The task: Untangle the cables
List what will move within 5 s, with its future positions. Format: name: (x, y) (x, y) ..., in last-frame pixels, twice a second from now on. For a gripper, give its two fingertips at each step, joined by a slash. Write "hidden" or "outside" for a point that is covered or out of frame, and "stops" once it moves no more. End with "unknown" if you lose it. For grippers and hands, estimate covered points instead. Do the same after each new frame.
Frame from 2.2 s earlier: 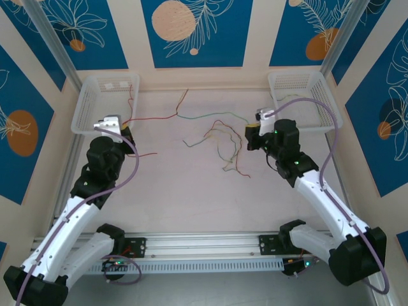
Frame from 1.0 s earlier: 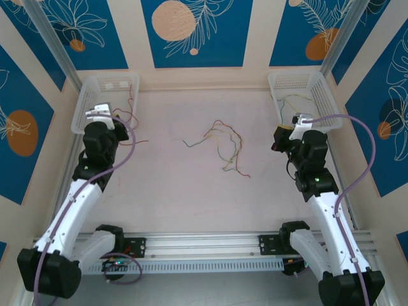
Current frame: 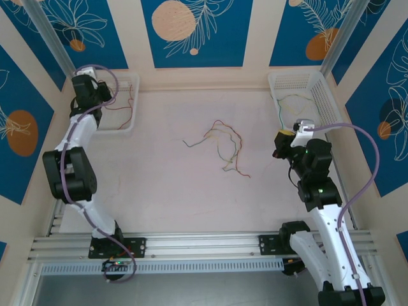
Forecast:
green cable: (282, 122) (284, 124) (285, 124) (285, 124) (284, 122) (293, 108) (305, 105) (301, 106) stops
robot's left gripper: (100, 86)/(100, 86) (107, 96)/(107, 96) (108, 108)/(108, 108) (104, 115)/(109, 113) (91, 96)/(103, 89) (152, 120)/(169, 123) (174, 143)/(190, 152) (175, 141)/(191, 150) (175, 142)/(192, 151) (186, 142)/(204, 149) (203, 146)/(216, 150)
robot's right gripper: (279, 131)/(279, 131) (282, 133)/(282, 133) (282, 132)/(282, 132) (282, 132)/(282, 132) (281, 130)/(281, 130) (289, 107)/(289, 107) (300, 96)/(300, 96) (301, 93)/(304, 94) (296, 106)/(306, 110) (246, 133)/(257, 133) (244, 141)/(254, 145)

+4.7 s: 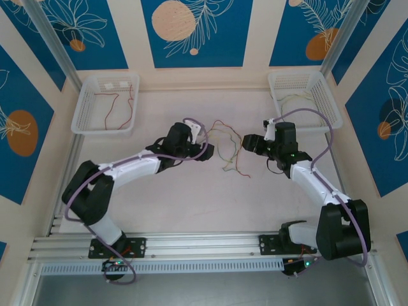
red cable: (230, 142) (230, 142) (230, 142) (230, 142) (230, 142) (226, 137) (223, 131) (210, 126) stops
green cable: (219, 147) (219, 147) (219, 147) (219, 147) (219, 147) (216, 142) (213, 137) (204, 135) stops
yellow cable: (224, 146) (224, 146) (224, 146) (224, 146) (224, 146) (221, 142) (217, 137) (209, 135) (207, 134) (208, 135) (209, 137)
robot's left gripper: (196, 143)/(212, 148) (208, 147)/(221, 150) (213, 151)/(224, 154) (213, 152)/(222, 155) (211, 153)/(215, 154) (199, 142)/(206, 145) (204, 133)/(215, 141) (208, 137)/(216, 144) (215, 141)/(217, 142) (215, 140)/(215, 140) (211, 139)/(211, 139)
robot's right gripper: (244, 139)/(255, 142) (243, 144)/(253, 148) (240, 152)/(248, 156) (235, 156)/(241, 158) (237, 157)/(237, 157) (236, 143)/(236, 143) (230, 130)/(230, 130) (216, 129)/(216, 129) (213, 124)/(213, 124) (212, 126)/(212, 126) (216, 128)/(216, 128)

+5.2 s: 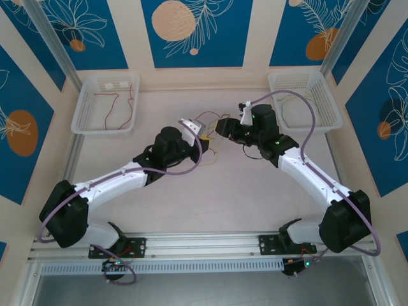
red cable: (209, 128) (209, 127) (207, 126) (203, 129) (193, 138) (188, 144) (193, 146) (199, 147) (205, 148) (204, 149) (202, 149)
green cable: (205, 135) (205, 135) (204, 135) (204, 141) (212, 152) (215, 156) (215, 157) (215, 157) (215, 157) (216, 153) (217, 149)
yellow cable: (210, 138) (209, 137) (207, 137) (207, 138) (212, 145) (214, 149) (215, 149) (216, 149) (217, 149) (217, 147) (218, 145)
robot's left gripper: (210, 140)/(210, 140) (209, 139)/(209, 139) (209, 139)/(209, 139) (201, 137)/(201, 137) (178, 134)/(178, 134) (167, 138)/(167, 138) (170, 137)/(170, 137) (202, 131)/(202, 131) (223, 138)/(233, 147) (162, 115)/(180, 124) (178, 136)/(190, 141)
robot's right gripper: (215, 126)/(222, 129) (219, 128)/(225, 130) (213, 133)/(216, 134) (216, 136)/(216, 136) (227, 139)/(227, 139) (231, 140)/(231, 140) (231, 139)/(231, 139) (226, 142)/(226, 142) (227, 139)/(227, 139) (238, 137)/(238, 137) (237, 134)/(237, 134)

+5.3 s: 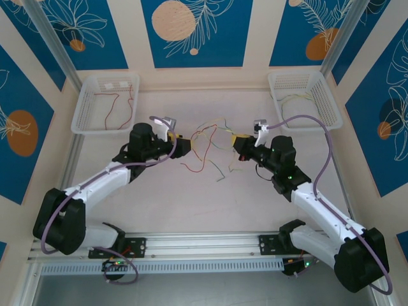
red cable: (201, 150) (201, 150) (200, 149) (210, 148) (213, 148) (209, 149) (207, 148) (200, 145) (174, 139) (148, 132) (125, 124)
green cable: (217, 147) (217, 146) (214, 145) (226, 147) (230, 147) (225, 144) (221, 145) (220, 146) (227, 143) (234, 141) (240, 139)
yellow cable: (218, 143) (217, 143) (215, 142) (226, 144) (230, 144) (226, 142) (223, 142) (221, 142) (230, 140) (239, 138) (246, 137)
robot's left gripper: (182, 137)/(192, 141) (189, 138)/(191, 138) (182, 134)/(182, 134) (156, 128)/(156, 128) (172, 130)/(186, 135) (188, 135)/(201, 140) (198, 137)/(199, 137) (181, 132)/(181, 132) (143, 130)/(143, 130) (127, 130)/(127, 130) (127, 126)/(127, 126)
robot's right gripper: (233, 136)/(233, 136) (233, 136)/(233, 136) (237, 137)/(237, 137) (252, 137)/(252, 137) (246, 138)/(246, 138) (244, 138)/(244, 138) (244, 139)/(244, 139) (244, 141)/(244, 141) (254, 139)/(254, 139) (273, 140)/(273, 140) (270, 141)/(270, 141)

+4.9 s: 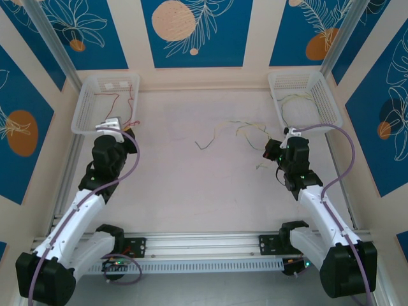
red cable: (127, 127) (117, 114) (113, 106) (118, 109) stops
green cable: (240, 139) (240, 140) (241, 139) (243, 139) (245, 140) (236, 139) (223, 136) (209, 134) (207, 132) (206, 130) (204, 127)
yellow cable: (246, 136) (246, 138) (246, 137) (248, 137) (250, 138) (242, 137) (230, 137) (217, 137) (213, 136) (211, 134) (209, 132)
robot's left gripper: (128, 129)/(128, 129) (111, 109)/(111, 109) (103, 94)/(103, 94) (116, 110)/(116, 110) (108, 112)/(114, 109) (96, 104)/(110, 96) (153, 115)/(169, 121) (171, 124)/(186, 136) (185, 120)/(194, 124) (201, 118)/(206, 120) (205, 119)/(206, 119)
robot's right gripper: (271, 141)/(271, 141) (270, 141)/(270, 141) (271, 140)/(271, 140) (273, 141)/(273, 141) (274, 142)/(274, 142) (267, 140)/(267, 140) (241, 138)/(241, 138) (233, 134)/(233, 134) (230, 137)/(230, 137) (230, 134)/(230, 134) (229, 131)/(229, 131)

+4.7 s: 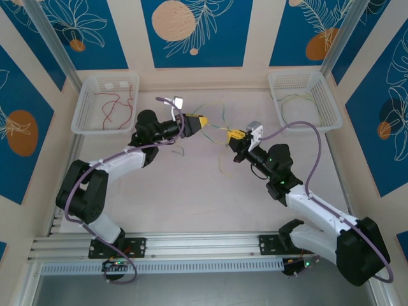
green cable: (205, 129) (203, 126) (205, 129) (205, 133) (206, 134) (222, 126) (266, 103) (300, 91) (305, 97) (306, 101) (301, 100)
yellow cable: (210, 133) (208, 131) (209, 134) (209, 137) (211, 139) (224, 131) (263, 107) (296, 94) (302, 98) (304, 100) (299, 99)
robot's left gripper: (204, 118)/(207, 120) (205, 119)/(205, 119) (204, 125)/(204, 125) (207, 129)/(207, 130) (211, 133)/(211, 133) (194, 122)/(207, 131) (169, 116)/(186, 125) (167, 123)/(184, 132) stops
robot's right gripper: (229, 132)/(229, 132) (229, 128)/(233, 127) (232, 137)/(250, 124) (213, 150)/(229, 131) (216, 136)/(218, 133) (226, 135)/(226, 134) (275, 108)/(276, 108) (315, 86)/(316, 86) (314, 96)/(314, 97) (315, 98)/(317, 100) (302, 101)/(311, 108)

